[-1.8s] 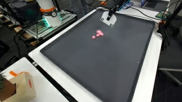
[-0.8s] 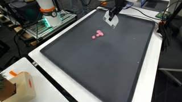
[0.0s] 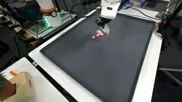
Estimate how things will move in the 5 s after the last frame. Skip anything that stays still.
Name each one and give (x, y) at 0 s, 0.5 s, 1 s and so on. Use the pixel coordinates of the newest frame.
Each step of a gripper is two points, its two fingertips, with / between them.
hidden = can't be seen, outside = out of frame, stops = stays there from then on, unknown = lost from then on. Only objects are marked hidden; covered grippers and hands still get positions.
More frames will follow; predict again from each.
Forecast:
white dough scraper with markers: (104, 28) (100, 31) (98, 32) (95, 33) (93, 33) (92, 34) (92, 33) (93, 27) (98, 18) (99, 8) (103, 0)
gripper: (102, 28)/(103, 28) (97, 30)/(98, 30) (94, 32)/(94, 31) (92, 32)/(92, 32) (91, 32)/(91, 32) (89, 33)/(89, 33) (89, 33)/(90, 32) (92, 29)/(92, 29) (97, 20)/(97, 20) (99, 10)/(99, 10) outside

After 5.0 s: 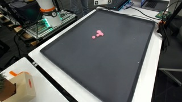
white dough scraper with markers: (103, 0) (104, 0) (103, 2) (100, 12) (99, 19) (97, 26) (98, 27) (100, 28) (102, 27) (102, 28) (99, 29)
gripper: outside outside outside (99, 14)/(99, 14) (98, 23)/(98, 23) (97, 28)/(97, 27) (98, 30)/(98, 29) (100, 29)/(100, 29) (102, 29)/(102, 28) (103, 29)/(102, 29) (99, 30)/(99, 30)

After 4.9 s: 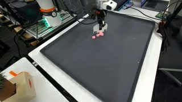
white dough scraper with markers: (100, 28) (96, 30) (92, 31) (89, 29) (89, 24) (94, 16) (99, 10) (103, 10) (105, 14) (105, 17) (105, 19)
gripper: (100, 30)/(100, 30) (96, 31)/(96, 31) (92, 33)/(92, 32) (88, 31)/(88, 31) (88, 26)/(88, 26) (93, 18)/(93, 18) (99, 12)/(99, 11) (103, 12)/(103, 12) (104, 16)/(104, 16) (105, 18)/(105, 18) (104, 20)/(104, 20)

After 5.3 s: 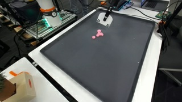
white dough scraper with markers: (105, 20) (104, 21) (105, 22) (107, 22) (108, 23) (108, 26) (105, 28) (102, 30) (98, 31) (95, 33) (94, 34)
gripper: (104, 21)/(104, 21) (104, 22)/(104, 22) (105, 23)/(105, 23) (106, 23)/(106, 23) (108, 24)/(108, 24) (108, 27)/(108, 27) (105, 30)/(105, 30) (99, 30)/(100, 30) (95, 31)/(95, 31) (92, 33)/(93, 33) (91, 34)/(92, 34)

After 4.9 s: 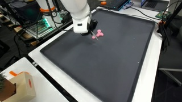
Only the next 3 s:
white dough scraper with markers: (94, 34) (95, 35) (95, 33) (95, 28) (96, 21) (98, 11) (100, 5)
gripper: (91, 34)/(92, 34) (92, 35)/(92, 34) (92, 34)/(93, 33) (93, 30)/(93, 30) (95, 22)/(96, 22) (98, 11)/(98, 10) (99, 7)/(99, 7)

